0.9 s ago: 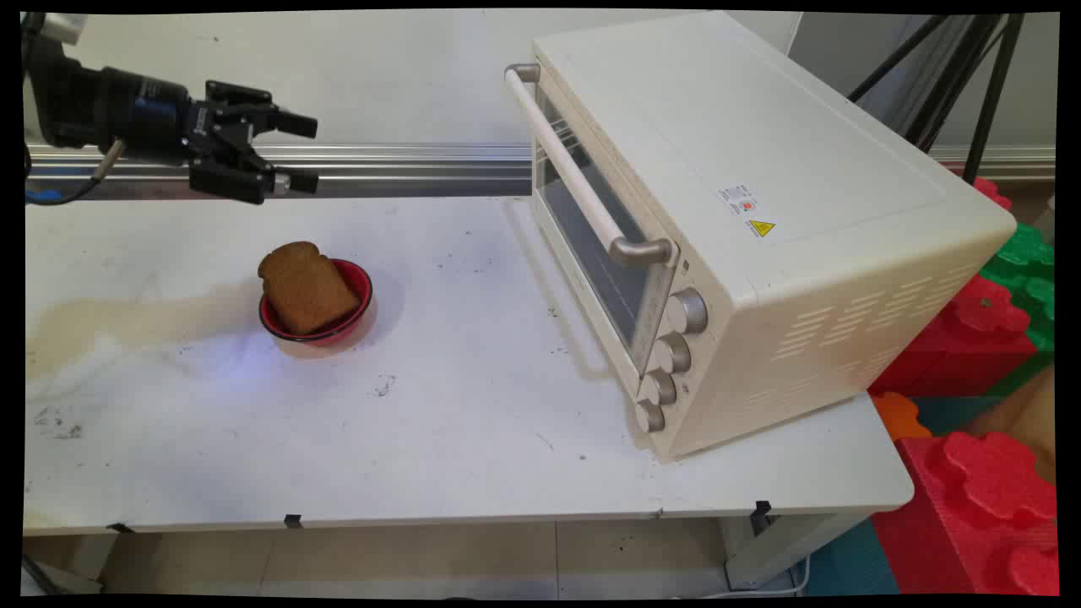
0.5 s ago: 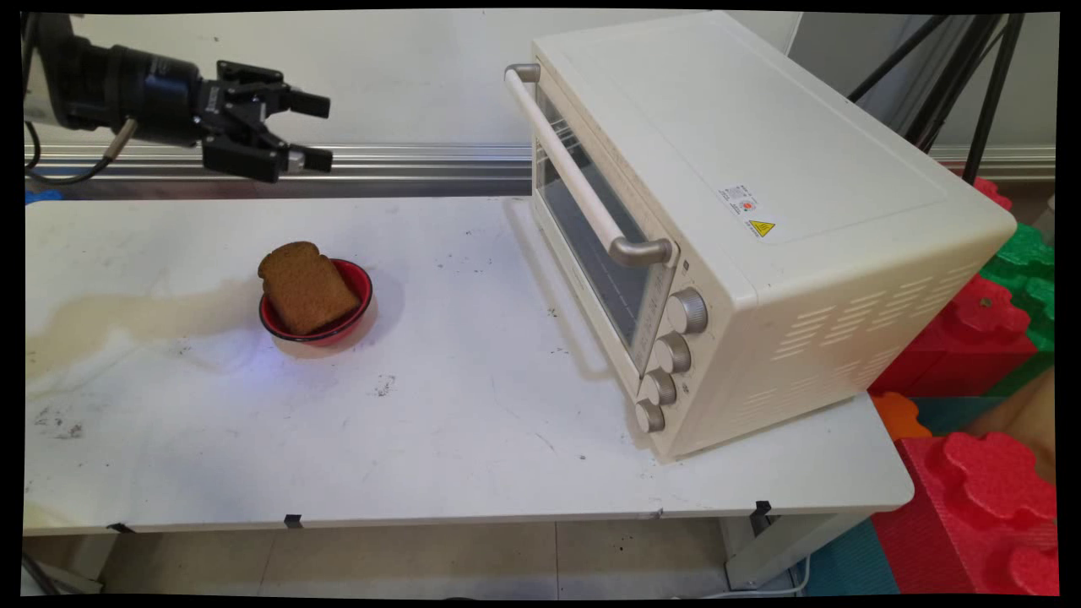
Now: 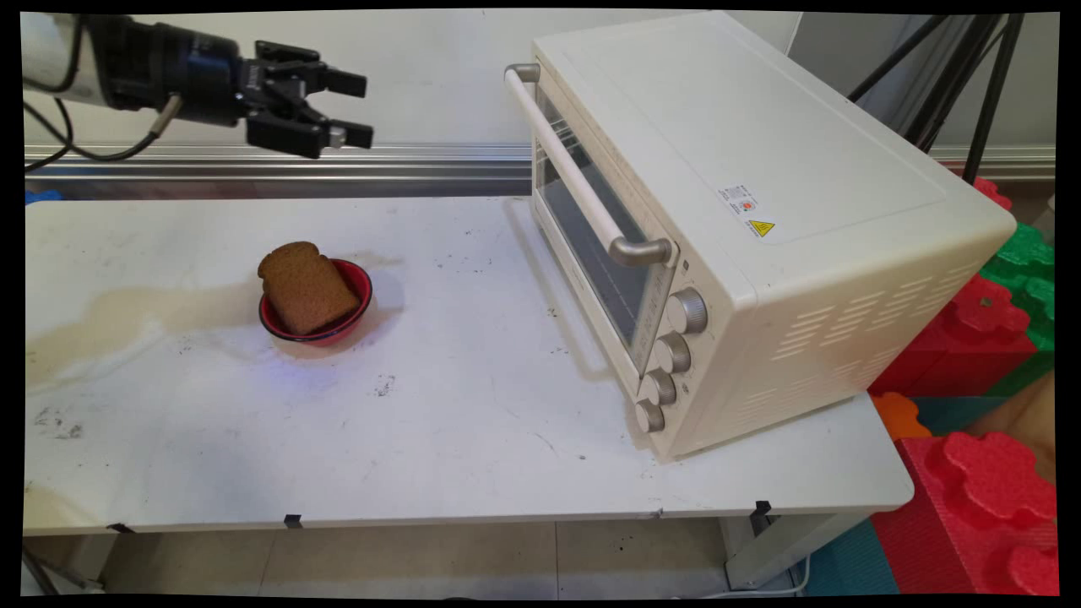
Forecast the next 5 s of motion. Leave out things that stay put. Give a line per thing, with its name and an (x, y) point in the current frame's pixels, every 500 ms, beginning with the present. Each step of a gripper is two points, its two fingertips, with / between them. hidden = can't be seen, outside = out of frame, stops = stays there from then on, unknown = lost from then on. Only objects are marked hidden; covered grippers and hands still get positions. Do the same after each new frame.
toaster oven glass door with handle: (591, 216) (591, 216) (591, 216) (591, 216) (591, 216) (591, 216) (591, 216) (591, 216) (582, 219) (567, 224) (551, 231)
black two-finger gripper: (367, 86)/(372, 137) (410, 74)/(421, 122) (454, 63)/(471, 108) (493, 75)/(512, 120) (513, 83)/(534, 127) (527, 99)/(546, 124) (540, 114)/(558, 122) (545, 120)/(562, 123) (538, 127)/(554, 131) (518, 146)/(534, 146) (495, 167)/(508, 165)

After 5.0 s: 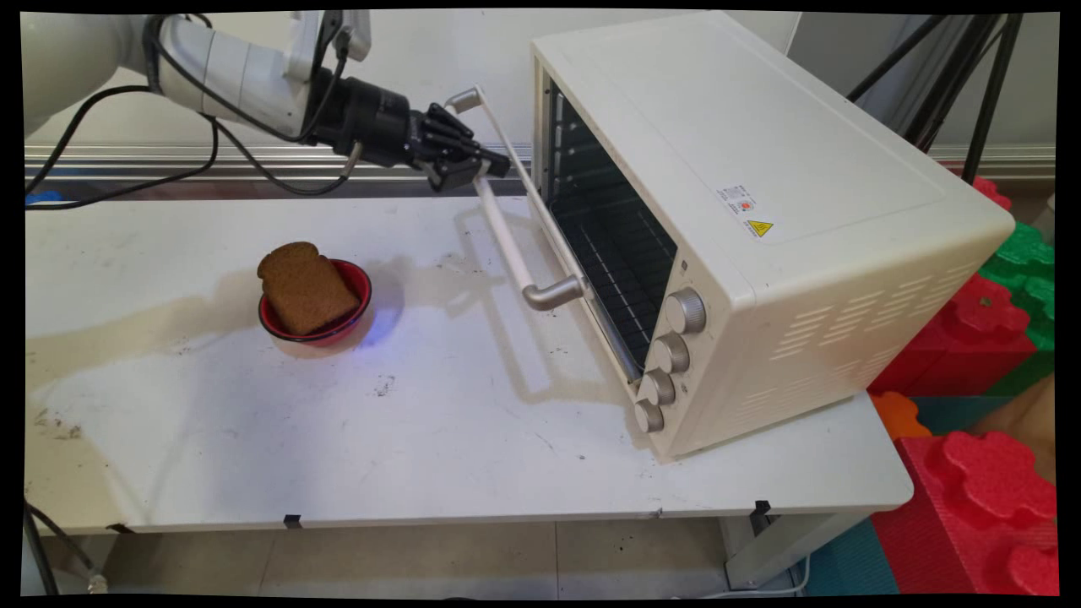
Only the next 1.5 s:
toaster oven glass door with handle: (551, 231) (535, 241) (522, 252) (511, 263)
black two-finger gripper: (495, 167)/(508, 165) (471, 189)/(485, 189) (447, 210)/(459, 210) (427, 229)/(439, 229)

